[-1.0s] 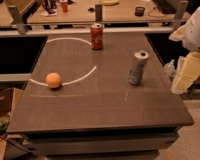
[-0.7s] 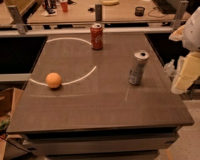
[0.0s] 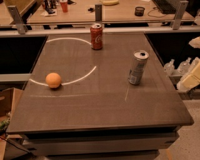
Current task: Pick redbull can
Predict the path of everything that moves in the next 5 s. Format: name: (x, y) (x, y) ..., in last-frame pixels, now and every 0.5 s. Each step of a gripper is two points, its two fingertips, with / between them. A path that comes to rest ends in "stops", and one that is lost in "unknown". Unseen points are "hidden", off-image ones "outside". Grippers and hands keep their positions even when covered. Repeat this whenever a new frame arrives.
robot gripper: (180, 88)/(191, 43) (181, 89)/(195, 51) (182, 94)/(192, 57) (179, 97)/(186, 60) (172, 97)/(179, 61) (165, 96)/(172, 61) (157, 94)/(166, 61) (148, 90)/(158, 59) (140, 87)/(148, 58) (132, 86)/(139, 58) (126, 81)/(132, 58)

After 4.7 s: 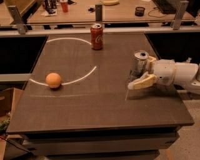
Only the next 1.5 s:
silver Red Bull can: (138, 68) (137, 66) (137, 62) (137, 57)
robot gripper: (130, 86)/(137, 58) (124, 78)/(130, 59) (122, 71)/(126, 57) (122, 65)/(125, 53)

